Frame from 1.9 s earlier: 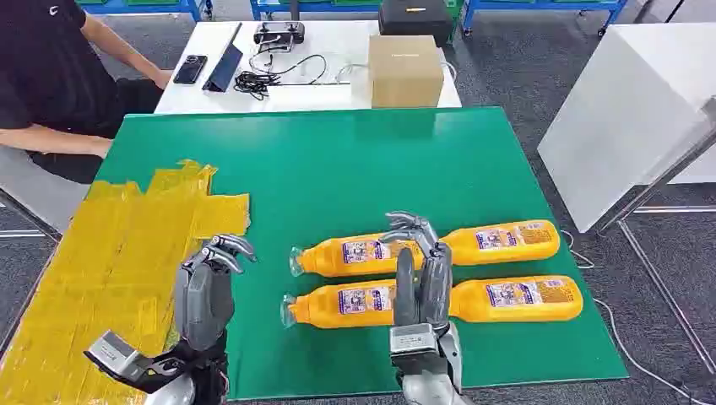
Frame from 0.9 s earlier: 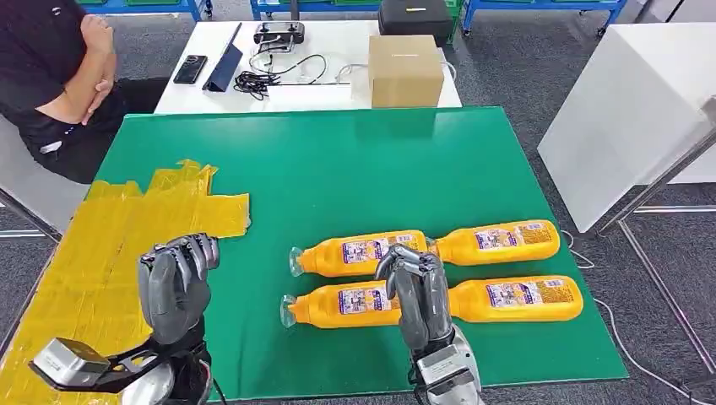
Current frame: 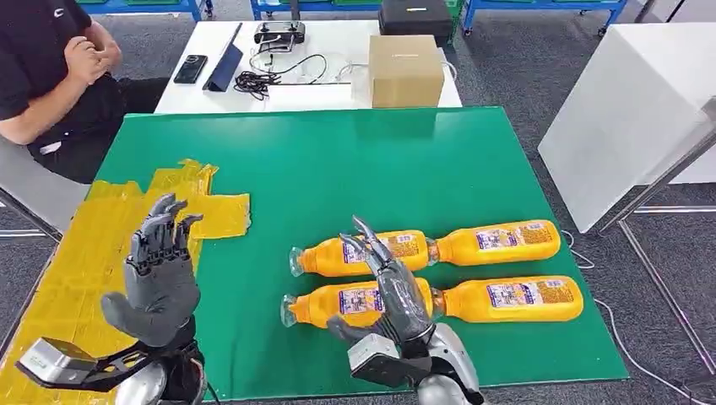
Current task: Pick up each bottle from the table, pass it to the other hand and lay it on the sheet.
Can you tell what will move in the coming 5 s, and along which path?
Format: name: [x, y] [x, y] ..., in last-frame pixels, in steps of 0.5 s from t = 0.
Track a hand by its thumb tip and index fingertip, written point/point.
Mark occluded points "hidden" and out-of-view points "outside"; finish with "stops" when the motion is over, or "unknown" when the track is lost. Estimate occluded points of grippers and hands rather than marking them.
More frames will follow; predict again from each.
orange juice bottle: [360, 304] [360, 304] [360, 304] [360, 304] [360, 304] [360, 302] [360, 302] [361, 292] [363, 268] [363, 246] [337, 243]
left robot hand: [106, 302]/[168, 197] [100, 304]/[130, 198] [88, 304]/[117, 202] [89, 303]/[117, 204] [88, 300]/[115, 204] [85, 297]/[112, 203] [85, 293]/[112, 200] [104, 289]/[129, 202] [151, 283]/[173, 211] [205, 284]/[210, 217] [248, 290]/[231, 218]
right robot hand: [330, 323]/[341, 236] [322, 332]/[333, 248] [340, 338]/[337, 263] [351, 339]/[350, 268] [360, 337]/[356, 273] [368, 334]/[360, 278] [376, 329]/[363, 279] [377, 320]/[369, 273] [366, 307]/[378, 255] [359, 292]/[386, 240] [345, 289]/[364, 237]
human hand on the left: [85, 40]/[96, 46] [110, 149]/[114, 158] [110, 148]/[114, 160] [109, 150]/[113, 163] [109, 154]/[113, 167] [111, 159]/[113, 171] stops
human hand on the right: [104, 51]/[94, 69] [112, 9]/[116, 27] [81, 4]/[98, 16] [93, 3]/[112, 15] [94, 4]/[116, 12] [88, 8]/[115, 8] [84, 10]/[114, 5] [84, 9]/[113, 5] [86, 6]/[111, 9] [87, 3]/[110, 7] [87, 0]/[110, 1]

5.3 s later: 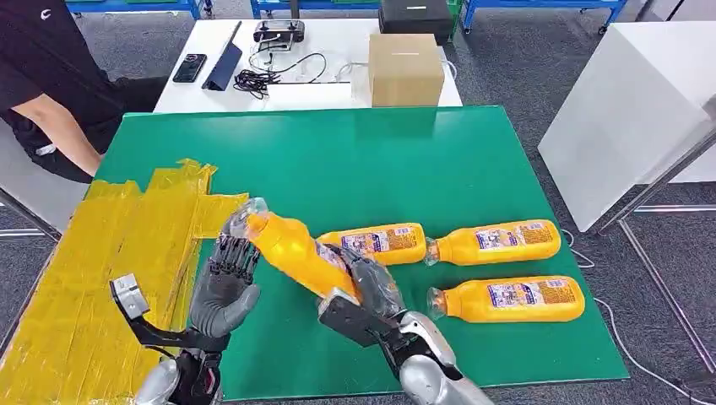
orange juice bottle: [300, 255] [272, 277] [269, 281] [257, 288] [255, 286] [256, 283] [238, 274] [143, 241] [139, 244] [160, 271] [160, 272]
left robot hand: [255, 288]/[236, 216] [254, 289]/[235, 215] [247, 284]/[232, 216] [228, 270]/[221, 225] [225, 268]/[210, 245] [221, 263]/[211, 244] [211, 256]/[203, 241] [173, 241]/[152, 229] [197, 279]/[217, 245] [220, 302]/[238, 271] [220, 303]/[238, 272]
right robot hand: [327, 298]/[327, 246] [308, 311]/[298, 260] [303, 313]/[294, 262] [291, 319]/[283, 268] [289, 321]/[282, 264] [286, 323]/[288, 254] [298, 324]/[307, 244] [368, 318]/[377, 237] [389, 302]/[403, 229] [379, 289]/[399, 218] [378, 288]/[399, 217]
human hand on the left: [111, 160]/[113, 172] [111, 160]/[113, 172] [110, 163]/[113, 175] [107, 169]/[110, 181] [103, 177]/[105, 190] outside outside outside outside outside outside

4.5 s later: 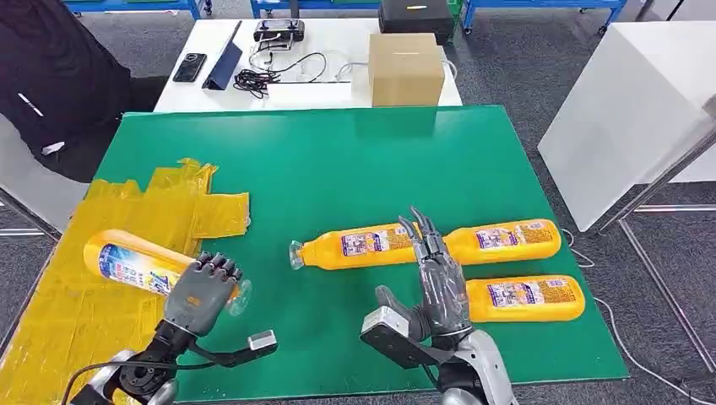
orange juice bottle: [160, 271] [160, 272] [160, 273] [182, 266] [193, 269] [193, 271] [196, 229] [199, 162] [202, 94] [202, 81] [202, 81]
orange juice bottle: [361, 246] [361, 246] [361, 246] [361, 246] [361, 246] [361, 246] [359, 248] [356, 250] [352, 252] [351, 254] [333, 257]
left robot hand: [220, 302]/[238, 271] [220, 303]/[238, 272] [219, 304]/[237, 273] [227, 302]/[243, 250] [235, 297]/[245, 232] [223, 269]/[237, 207] [213, 247]/[228, 187] [211, 242]/[223, 181] [210, 236]/[218, 175] [212, 236]/[219, 178] [205, 241]/[218, 188]
right robot hand: [379, 289]/[399, 218] [378, 288]/[399, 217] [377, 288]/[399, 216] [372, 276]/[392, 209] [368, 269]/[386, 206] [367, 269]/[386, 208] [369, 270]/[382, 214] [373, 273]/[374, 223] [377, 276]/[367, 232] [378, 277]/[365, 234] [363, 282]/[350, 236]
human hand on the left: outside outside outside outside outside [125, 177]/[114, 198] [140, 160]/[135, 181] [164, 133]/[168, 153] [188, 106]/[202, 124] [184, 90]/[198, 105] [175, 79]/[186, 90]
human hand on the right: outside outside outside outside outside outside outside outside [140, 77]/[145, 88] [159, 64]/[166, 74] [179, 51]/[186, 59]

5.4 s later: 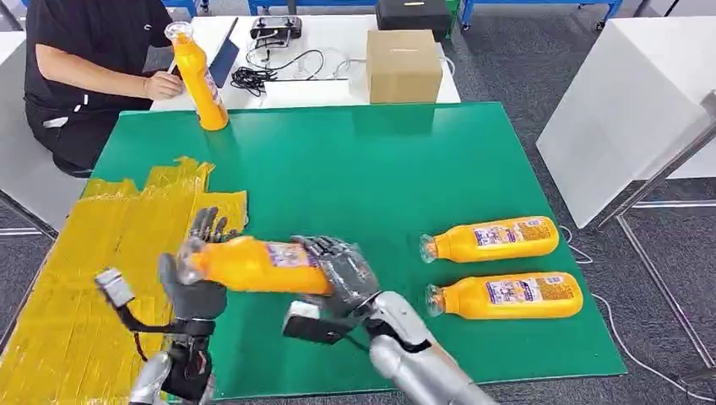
orange juice bottle: [263, 265] [257, 255] [268, 244] [270, 248] [270, 253] [258, 263] [245, 277] [230, 296] [232, 296] stops
left robot hand: [166, 256]/[202, 210] [196, 272]/[190, 255] [225, 270]/[195, 243] [225, 270]/[195, 243] [224, 271]/[195, 243] [221, 273]/[194, 237] [217, 276]/[191, 234] [211, 283]/[188, 238] [211, 280]/[195, 244] [212, 278]/[197, 250] [213, 276]/[198, 257]
right robot hand: [302, 296]/[293, 238] [294, 291]/[292, 227] [302, 286]/[302, 223] [301, 288]/[301, 229] [298, 292]/[298, 237] [289, 301]/[288, 246] [279, 313]/[276, 258] [269, 328]/[262, 275] [270, 330]/[262, 276] [272, 335]/[263, 274] [273, 340]/[264, 273]
human hand on the left: [172, 76]/[183, 86] [173, 75]/[185, 84] [126, 30]/[141, 38] [108, 29]/[123, 36] [95, 28]/[110, 35] [101, 27]/[115, 35] [102, 25]/[116, 33] [87, 16]/[103, 24] [78, 14]/[94, 20] [79, 27]/[99, 24] [79, 39]/[103, 28]
human hand on the right: outside [179, 60]/[185, 69] [130, 16]/[138, 6] [117, 24]/[126, 32] [107, 32]/[117, 54] [108, 39]/[116, 59] [109, 45]/[115, 63] [107, 42]/[114, 63] [101, 34]/[108, 59] [104, 35]/[111, 62] [107, 36]/[114, 65]

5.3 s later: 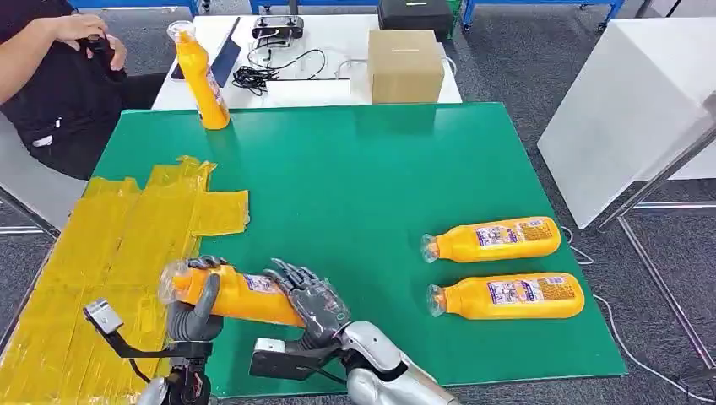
orange juice bottle: [237, 295] [240, 294] [191, 271] [141, 241] [156, 240] [188, 247] [218, 234] [222, 228] [224, 224] stops
left robot hand: [214, 275]/[199, 261] [208, 278]/[195, 261] [200, 261]/[175, 244] [186, 264]/[190, 226] [201, 273]/[204, 224] [225, 282]/[216, 225] [226, 275]/[191, 215] [116, 292]/[124, 223] [53, 303]/[86, 229] [60, 304]/[91, 231] [110, 294]/[98, 230]
right robot hand: [274, 343]/[264, 272] [277, 331]/[285, 254] [303, 329]/[310, 247] [311, 324]/[317, 242] [313, 320]/[320, 238] [315, 316]/[323, 234] [343, 319]/[357, 235] [396, 343]/[418, 264] [445, 353]/[473, 278] [490, 339]/[516, 268] [542, 343]/[568, 273]
human hand on the left: [79, 47]/[106, 30] [86, 41]/[108, 29] [85, 42]/[100, 34] [59, 11]/[75, 15] [72, 47]/[85, 54] [97, 101]/[105, 109] [113, 132]/[117, 141] stops
human hand on the right: [109, 37]/[115, 67] [108, 38]/[115, 68] [102, 40]/[108, 69] [91, 33]/[96, 64] [86, 21]/[98, 43] [82, 9]/[103, 18] outside outside outside outside outside

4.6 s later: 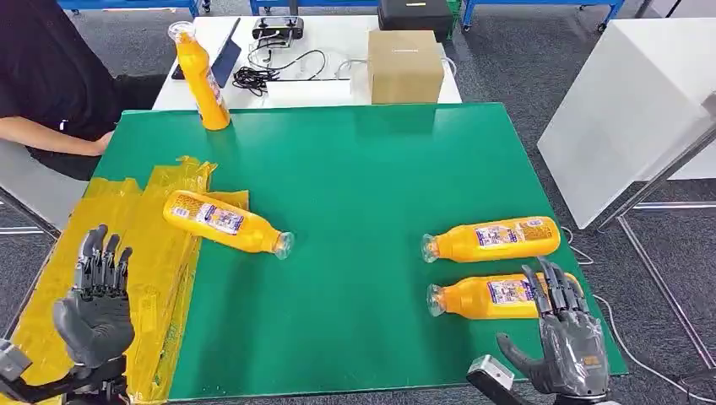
orange juice bottle: [225, 223] [227, 220] [227, 220] [227, 220] [227, 220] [227, 220] [182, 190] [171, 130] [162, 82] stops
orange juice bottle: [509, 299] [509, 299] [509, 299] [509, 299] [509, 299] [509, 299] [507, 295] [515, 299] [515, 299] [476, 286] [437, 272]
left robot hand: [62, 304]/[92, 232] [122, 292]/[100, 229] [154, 286]/[101, 225] [153, 284]/[97, 222] [149, 281]/[89, 220] [147, 279]/[86, 218] [147, 273]/[87, 213] [145, 266]/[87, 209] [145, 263]/[90, 209] [153, 275]/[108, 218] [162, 286]/[127, 227]
right robot hand: [499, 337]/[525, 266] [553, 345]/[578, 275] [582, 340]/[606, 271] [553, 320]/[573, 247] [530, 320]/[544, 253] [525, 324]/[534, 258] [516, 319]/[520, 256] [534, 321]/[535, 272] [539, 320]/[537, 281] [496, 312]/[494, 262] [452, 303]/[450, 243]
human hand on the left: [113, 133]/[117, 142] [114, 132]/[117, 141] [111, 105]/[121, 114] [10, 3]/[35, 2] [73, 15]/[81, 27] [179, 150]/[176, 167] [138, 169]/[154, 199] [159, 134]/[174, 149] [171, 102]/[185, 106] [147, 84]/[161, 94] [124, 66]/[137, 81]
human hand on the right: outside outside outside [83, 1]/[107, 3] [94, 31]/[109, 58] [106, 76]/[111, 98] [96, 76]/[123, 92] [88, 72]/[116, 85] [84, 69]/[112, 80] [96, 65]/[117, 80] [108, 61]/[123, 81]

